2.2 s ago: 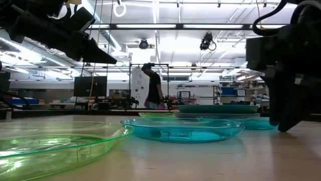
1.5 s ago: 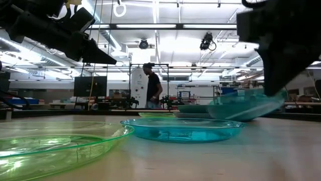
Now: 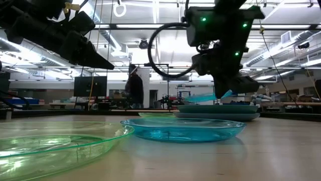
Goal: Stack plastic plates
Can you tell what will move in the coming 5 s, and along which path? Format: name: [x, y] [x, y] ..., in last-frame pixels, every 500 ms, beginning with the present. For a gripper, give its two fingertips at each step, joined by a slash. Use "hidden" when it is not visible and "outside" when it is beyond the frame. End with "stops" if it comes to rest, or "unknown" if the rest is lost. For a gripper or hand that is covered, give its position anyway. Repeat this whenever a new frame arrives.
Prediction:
translucent blue plastic plate: [208, 97] [211, 107] hidden hidden hidden hidden hidden hidden hidden hidden hidden
translucent green plastic plate: [159, 116] [159, 116] [159, 116] [159, 116] [159, 116] [159, 116] [159, 116] [157, 114] [152, 111] [166, 103] [183, 94]
robot's left gripper: [114, 67]/[114, 67] [112, 70]/[112, 70] [111, 72]/[111, 71] [111, 71]/[111, 71] [112, 71]/[112, 70] [111, 73]/[111, 73] [109, 75]/[109, 75] [109, 75]/[109, 75] [109, 75]/[109, 75] [109, 75]/[109, 75] [106, 80]/[106, 80]
robot's right gripper: [218, 98]/[218, 98] [217, 108]/[216, 107] [214, 109]/[211, 103] [187, 90]/[186, 85] [166, 105]/[166, 100] [157, 114]/[157, 109] [160, 116]/[160, 113] [162, 116]/[162, 115] [157, 111]/[157, 111] [160, 94]/[160, 94] [182, 81]/[182, 81]

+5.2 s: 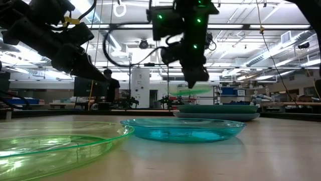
translucent green plastic plate: [190, 90] [202, 101] [207, 107] hidden hidden hidden hidden hidden hidden hidden hidden
translucent blue plastic plate: [183, 130] [183, 130] [183, 130] [183, 130] [183, 130] [183, 130] [183, 119] [189, 93] [206, 86] [206, 108] [205, 129]
robot's right gripper: [190, 88]/[190, 87] [202, 98]/[202, 98] [208, 108]/[207, 105] [191, 90]/[190, 86] [186, 87]/[185, 88] [207, 115]/[209, 116] [206, 119]/[208, 121] [206, 129]/[207, 130] [203, 124]/[203, 124] [203, 111]/[203, 111] [207, 111]/[208, 112]

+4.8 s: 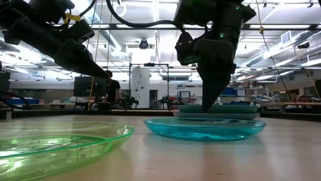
translucent blue plastic plate: [205, 129] [205, 129] [210, 130] [210, 123] [204, 113] [206, 109] [206, 100] [208, 97] [210, 97] [208, 94] [207, 93]
robot's right gripper: [205, 111]/[205, 111] [211, 119]/[212, 121] [211, 120]/[211, 120] [211, 114]/[211, 114] [205, 90]/[205, 90] [207, 85]/[207, 85] [208, 76]/[208, 76] [212, 76]/[212, 76] [212, 77]/[212, 77] stops

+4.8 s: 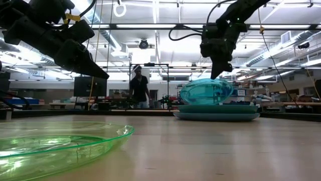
translucent blue plastic plate: [207, 93] [207, 94] [207, 98] [207, 100] hidden hidden hidden hidden hidden hidden hidden
translucent green plastic plate: [48, 147] [48, 147] [48, 147] [48, 147] [48, 147] [48, 147] [48, 147] [48, 147] [48, 147] [50, 149] [59, 134]
robot's left gripper: [108, 77]/[108, 77] [108, 77]/[108, 77] [108, 77]/[108, 77] [108, 77]/[108, 77] [108, 77]/[108, 77] [108, 77]/[108, 77] [63, 75]/[59, 68] [18, 93]/[15, 84] [6, 117]/[8, 108] [3, 130]/[5, 121] [22, 121]/[22, 120]
robot's right gripper: [211, 78]/[211, 78] [212, 79]/[212, 79] [216, 89]/[216, 89] [214, 95]/[215, 96] [212, 95]/[214, 96] [189, 81]/[190, 83] [187, 71]/[187, 73] [185, 63]/[185, 65] [183, 59]/[183, 61] stops

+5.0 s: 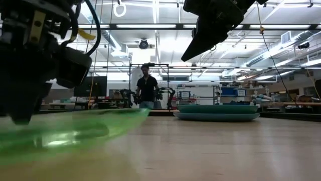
translucent green plastic plate: [59, 134] [108, 73] [140, 75] [161, 85] [170, 74] [199, 85] [213, 91] [215, 104] hidden hidden hidden
robot's left gripper: [22, 121]/[22, 120] [84, 90]/[84, 90] [118, 84]/[118, 84] [137, 83]/[137, 83] [147, 78]/[147, 78] [175, 84]/[175, 84] [193, 91]/[193, 91] [187, 96]/[190, 95] [182, 90]/[187, 87] [176, 76]/[179, 74] [157, 71]/[159, 67]
robot's right gripper: [183, 59]/[182, 61] [192, 67]/[191, 68] [198, 71]/[198, 71] [211, 56]/[211, 56] [209, 62]/[208, 60] [210, 58]/[210, 56] [218, 44]/[218, 42] [222, 37]/[222, 36] [227, 43]/[228, 42] [231, 49]/[231, 49] [222, 46]/[222, 47]

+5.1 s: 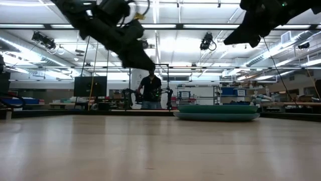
robot's left gripper: [154, 69]/[157, 65] [131, 60]/[132, 55] [111, 56]/[111, 49] [100, 52]/[98, 45] [93, 48]/[91, 41] [89, 50]/[87, 45] [88, 44]/[87, 39] stops
robot's right gripper: [223, 44]/[223, 45] [233, 29]/[233, 30] [242, 21]/[242, 22] [242, 20]/[242, 21] [244, 46]/[244, 47] [249, 50]/[249, 51] stops

